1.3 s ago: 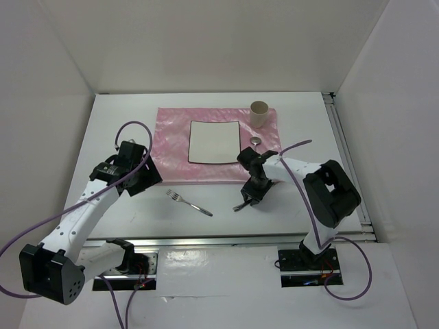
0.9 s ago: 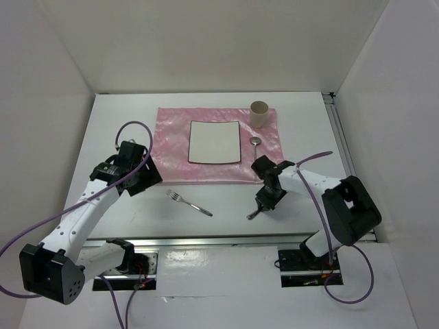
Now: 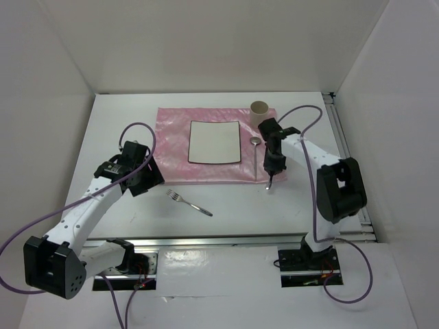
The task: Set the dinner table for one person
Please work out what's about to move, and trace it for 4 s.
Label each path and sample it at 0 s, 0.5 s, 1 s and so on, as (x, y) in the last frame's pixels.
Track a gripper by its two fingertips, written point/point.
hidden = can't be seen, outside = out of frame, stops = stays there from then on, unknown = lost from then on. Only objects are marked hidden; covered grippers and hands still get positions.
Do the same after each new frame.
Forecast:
silver table knife: (273, 168) (267, 159) stops
silver fork: (189, 203) (189, 203) (189, 203) (189, 203) (189, 203) (184, 206) (173, 193) (172, 153) (176, 149)
robot's left gripper: (147, 190)/(163, 182) (144, 190)/(161, 182) (149, 194)/(167, 186) (170, 212)/(188, 203) (181, 209)/(195, 200) (187, 206)/(189, 205) (169, 198)/(169, 198) (172, 147)/(172, 147) (177, 148)/(178, 148)
robot's right gripper: (271, 173)/(274, 173) (267, 165)/(270, 165) (263, 164)/(277, 164) (268, 146)/(288, 149) (266, 154)/(285, 157) (261, 159)/(281, 162) (261, 157)/(280, 160) (261, 157)/(280, 161) (267, 158)/(287, 163)

